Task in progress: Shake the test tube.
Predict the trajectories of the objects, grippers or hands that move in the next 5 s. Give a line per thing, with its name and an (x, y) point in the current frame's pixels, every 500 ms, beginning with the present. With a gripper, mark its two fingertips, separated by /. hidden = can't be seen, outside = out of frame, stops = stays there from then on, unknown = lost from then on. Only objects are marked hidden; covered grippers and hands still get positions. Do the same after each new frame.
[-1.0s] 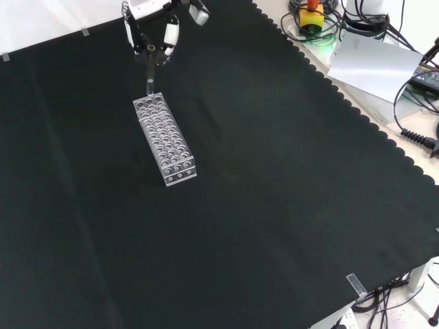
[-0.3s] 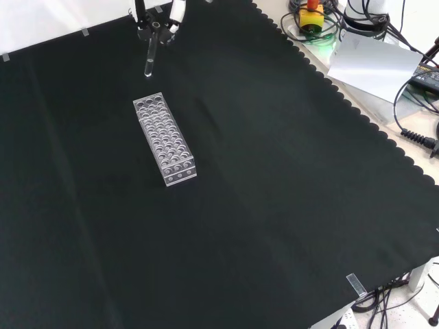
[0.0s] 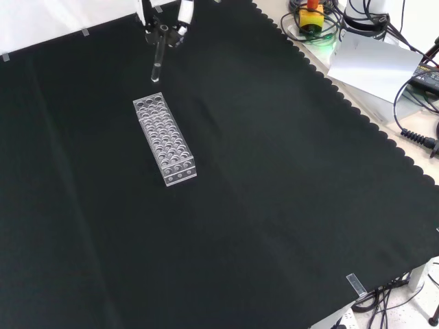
clear glass test tube: (159, 53) (179, 70) (181, 70) (160, 39) (151, 19) (158, 34) (168, 56) (167, 58) (150, 30) (141, 19) (147, 33)
black and white robot gripper: (156, 38)/(168, 40) (176, 53)/(189, 54) (178, 54)/(190, 56) (157, 26)/(168, 27) (148, 6)/(158, 8) (155, 20)/(166, 21) (165, 41)/(177, 42) (164, 43)/(176, 44) (146, 16)/(157, 16) (138, 6)/(148, 6) (143, 20)/(153, 21)

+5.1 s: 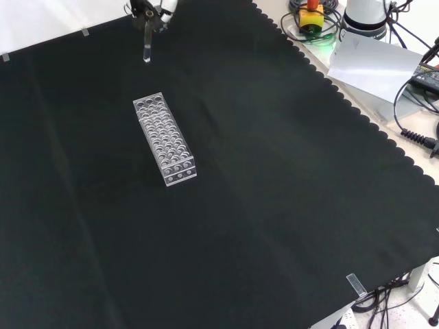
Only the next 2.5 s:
clear glass test tube: (148, 36) (168, 65) (175, 71) (162, 57) (150, 39) (145, 25)
black and white robot gripper: (144, 23)/(154, 24) (165, 51)/(177, 52) (172, 55)/(185, 56) (159, 41)/(171, 43) (147, 24)/(158, 26) (142, 11)/(152, 12)

